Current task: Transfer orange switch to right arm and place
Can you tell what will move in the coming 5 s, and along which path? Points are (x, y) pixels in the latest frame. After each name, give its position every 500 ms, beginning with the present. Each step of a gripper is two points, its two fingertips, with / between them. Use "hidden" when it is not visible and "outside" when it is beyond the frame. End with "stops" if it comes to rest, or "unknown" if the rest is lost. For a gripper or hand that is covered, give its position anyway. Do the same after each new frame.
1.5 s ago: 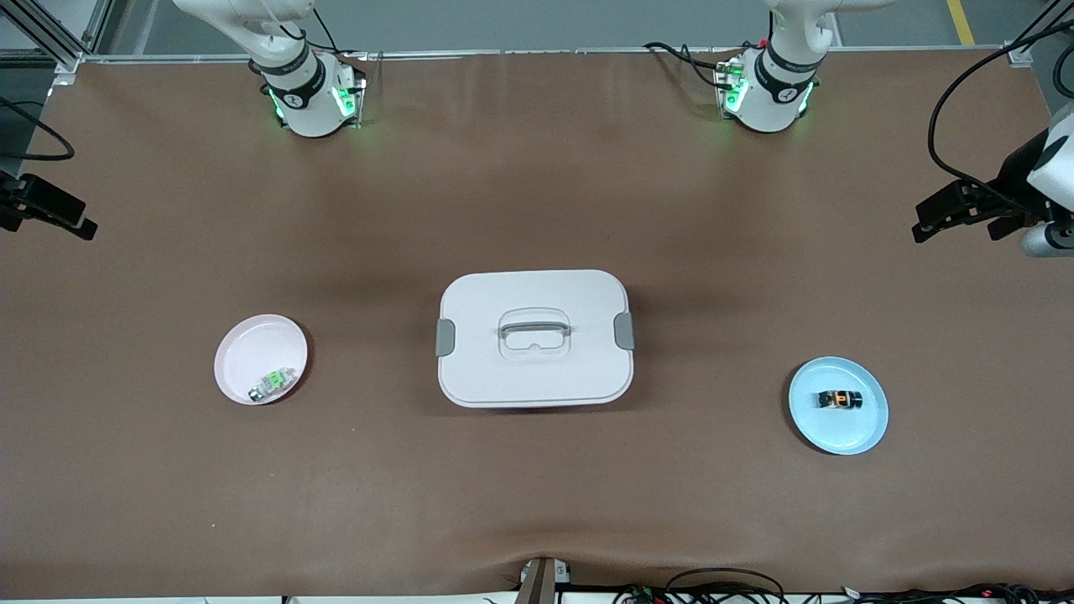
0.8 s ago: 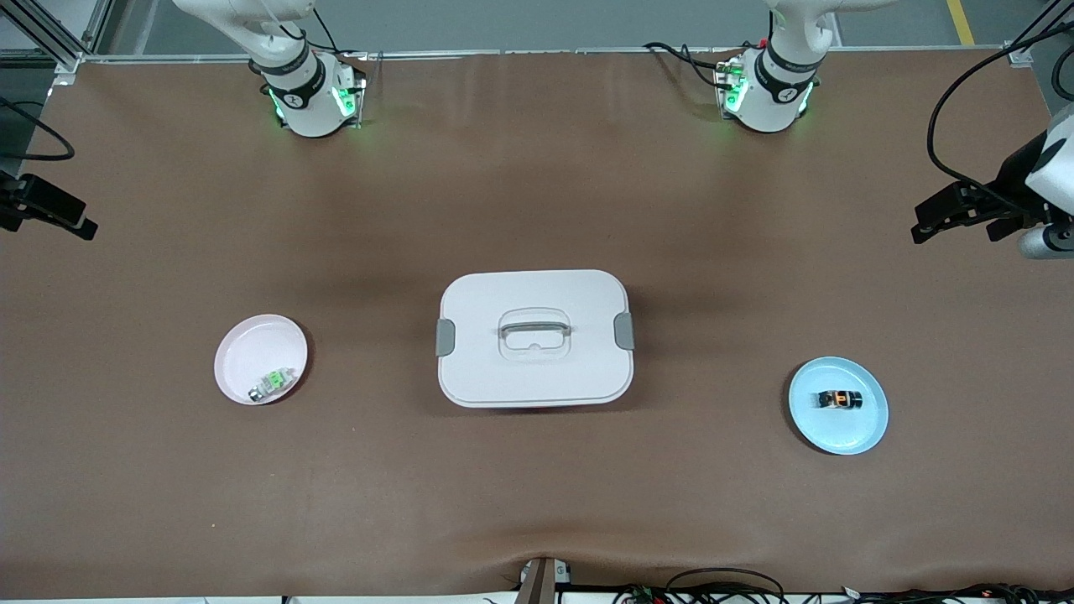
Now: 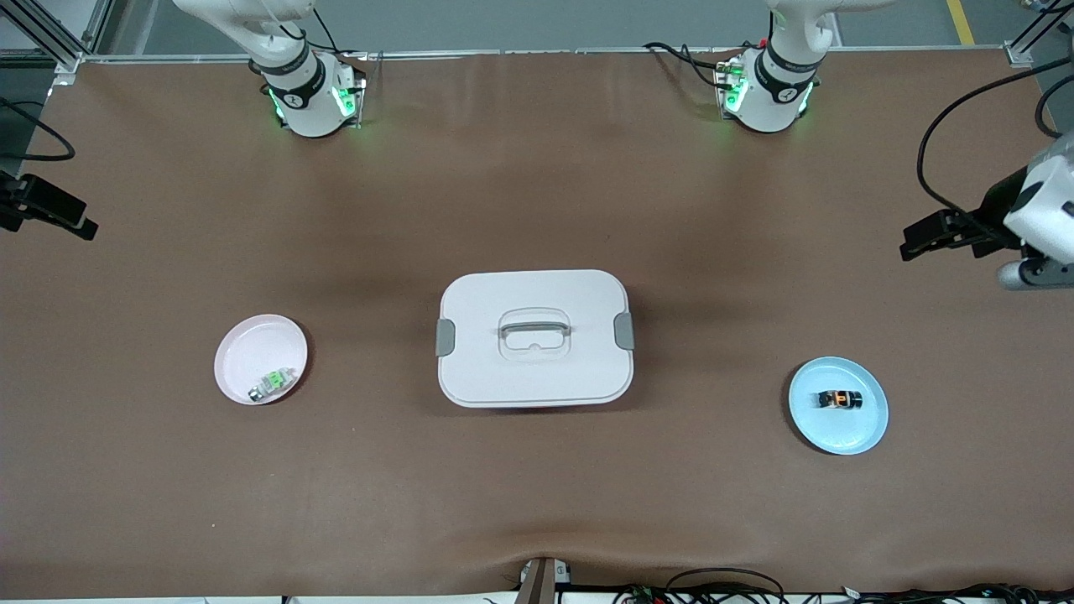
robot's left gripper: (904, 256)/(969, 253) (866, 299)/(925, 297) (850, 338)/(907, 343) (840, 372)/(891, 375) (839, 383)/(889, 385) (836, 395)/(884, 397) (830, 399)/(876, 400) (825, 400)/(871, 398) (822, 402)/(867, 401) stops

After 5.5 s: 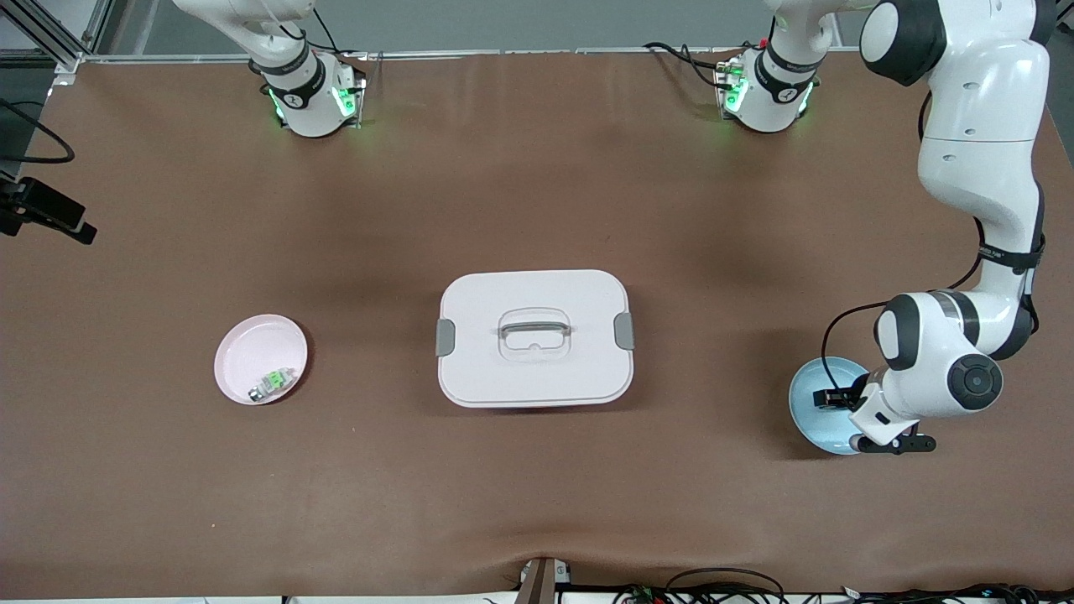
orange and black switch: (839, 399) (839, 399) (846, 403) (854, 405) (867, 401) (858, 390) (817, 366) (733, 341) (671, 312) (611, 283) (563, 263)
robot's left gripper: (819, 401)/(852, 400) (819, 401)/(852, 400) (828, 407)/(862, 405) (834, 408)/(867, 397) (857, 406)/(880, 385) (851, 405)/(861, 374) (805, 380)/(811, 343) (716, 353)/(724, 312) (660, 324)/(667, 279) (602, 294)/(607, 248) (545, 274)/(552, 228)
robot's right gripper: (21, 229)/(90, 237) (21, 229)/(90, 237) (20, 230)/(89, 237) (17, 231)/(87, 239) (19, 234)/(88, 243) (56, 265)/(119, 273) (68, 271)/(131, 279) (122, 288)/(181, 291) (210, 265)/(257, 262) (262, 246)/(299, 243) (354, 221)/(393, 213)

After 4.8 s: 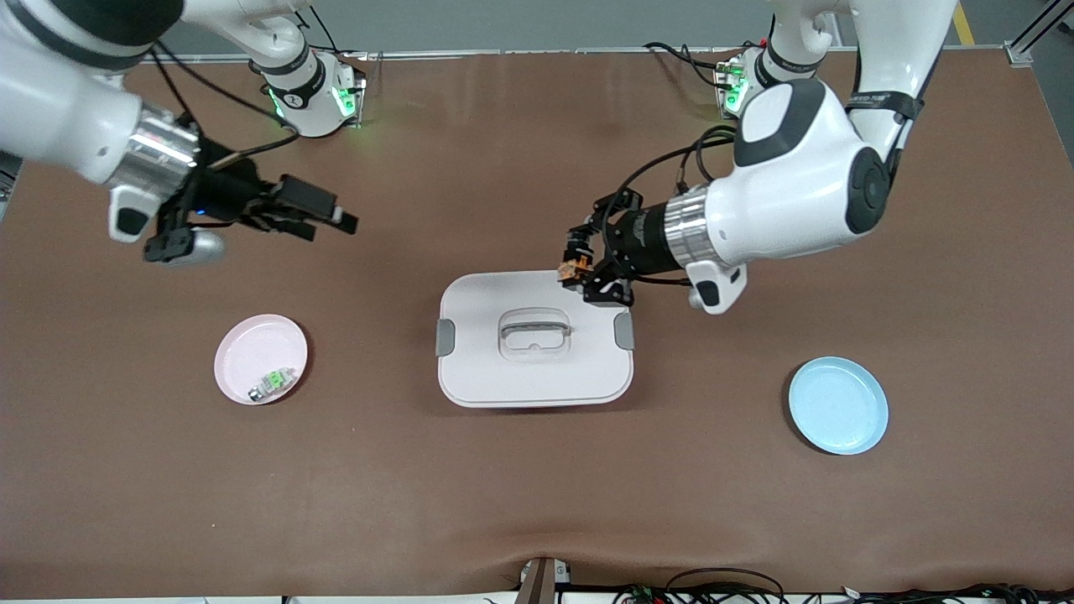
orange and black switch: (576, 268) (543, 255) (510, 241) (492, 232) (493, 232) (492, 232) (491, 232) (489, 233) (461, 244) (402, 263) (323, 288)
robot's left gripper: (565, 281)/(570, 235) (517, 262)/(523, 217) (482, 243)/(490, 199) (483, 244)/(491, 200) (484, 246)/(492, 202) (486, 247)/(493, 203) (485, 247)/(493, 204) (486, 249)/(494, 200) (493, 260)/(503, 201) (526, 277)/(544, 224) (619, 302)/(649, 257)
robot's right gripper: (321, 233)/(360, 225) (396, 212)/(437, 203) (436, 212)/(477, 204) (455, 235)/(496, 229) (467, 232)/(509, 224) (477, 233)/(507, 228) (488, 232)/(506, 228) (488, 233)/(506, 230) (473, 238)/(493, 229) (399, 263)/(419, 250) (316, 291)/(335, 275)

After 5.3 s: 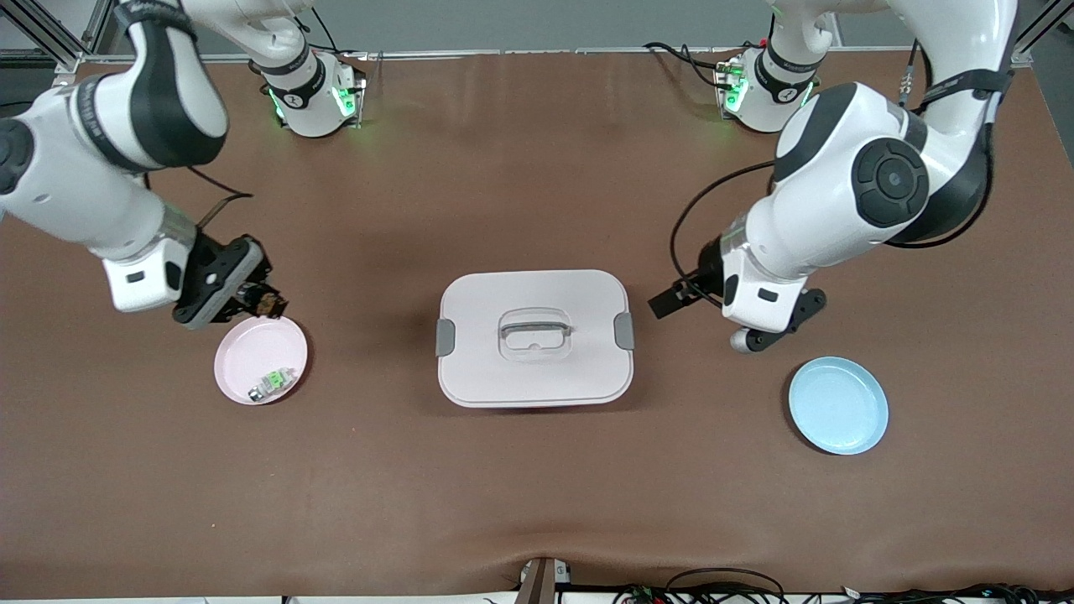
orange and black switch: (268, 305) (240, 320) (226, 331) (227, 337) (241, 338) (254, 339) stops
robot's left gripper: (653, 307)/(699, 278) (765, 320)/(818, 305) (815, 324)/(873, 314) (864, 309)/(926, 308) (887, 293)/(953, 291) (895, 282)/(962, 278) (890, 281)/(956, 278) (880, 284)/(947, 280) (882, 284)/(946, 280) (894, 290)/(959, 285) (895, 271)/(961, 265)
robot's right gripper: (259, 312)/(275, 292) (227, 330)/(240, 310) (213, 343)/(224, 324) (221, 350)/(232, 333) (236, 349)/(245, 332) (250, 347)/(259, 331) (254, 352)/(262, 335) (259, 353)/(266, 336) (255, 357)/(268, 330) (251, 361)/(271, 323) (238, 361)/(262, 321)

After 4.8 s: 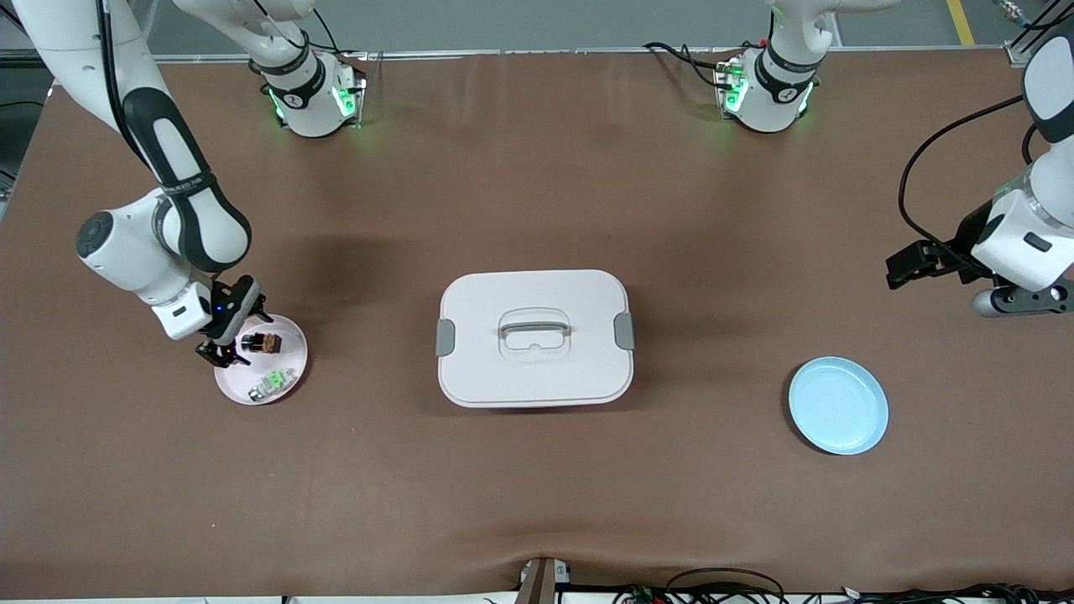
robot's left gripper: (892, 283)/(958, 278) (901, 258)/(969, 252) (904, 255)/(972, 250) (902, 259)/(970, 254) (898, 266)/(964, 260) stops
robot's right gripper: (245, 361)/(267, 322) (225, 363)/(253, 323) (208, 360)/(238, 319) (147, 361)/(188, 319) (111, 353)/(166, 321) (63, 337)/(126, 326) (8, 337)/(77, 330) (7, 315)/(70, 320) (9, 298)/(69, 309) (17, 281)/(77, 291) outside/(55, 269)

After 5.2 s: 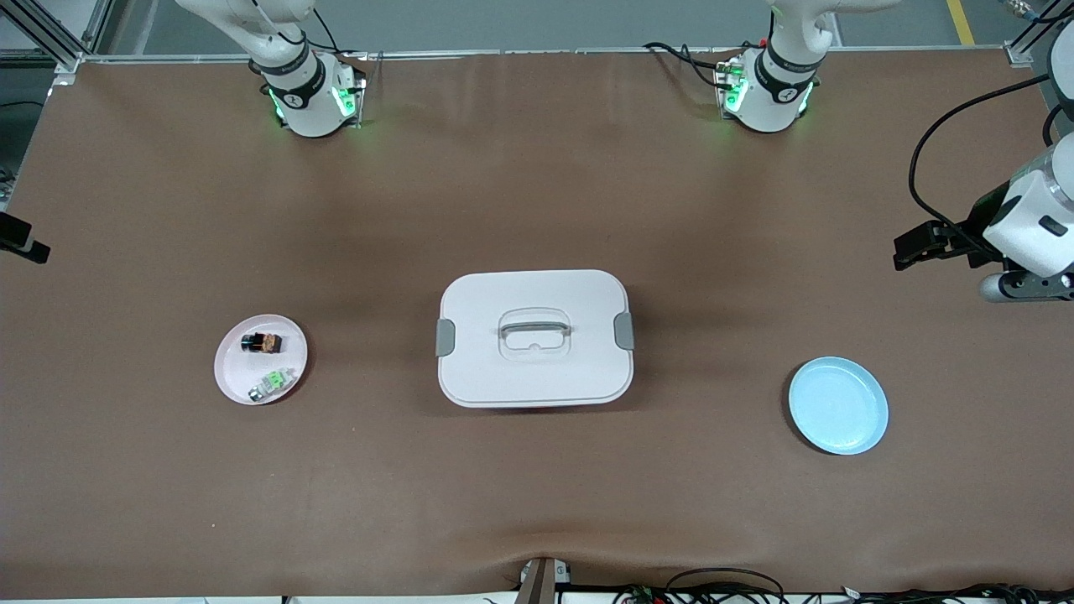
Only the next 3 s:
robot's right gripper: outside/(45, 257) outside/(68, 250) (25, 240)/(92, 238) (40, 229)/(108, 225) (35, 224)/(106, 223) (40, 220)/(107, 226) unknown

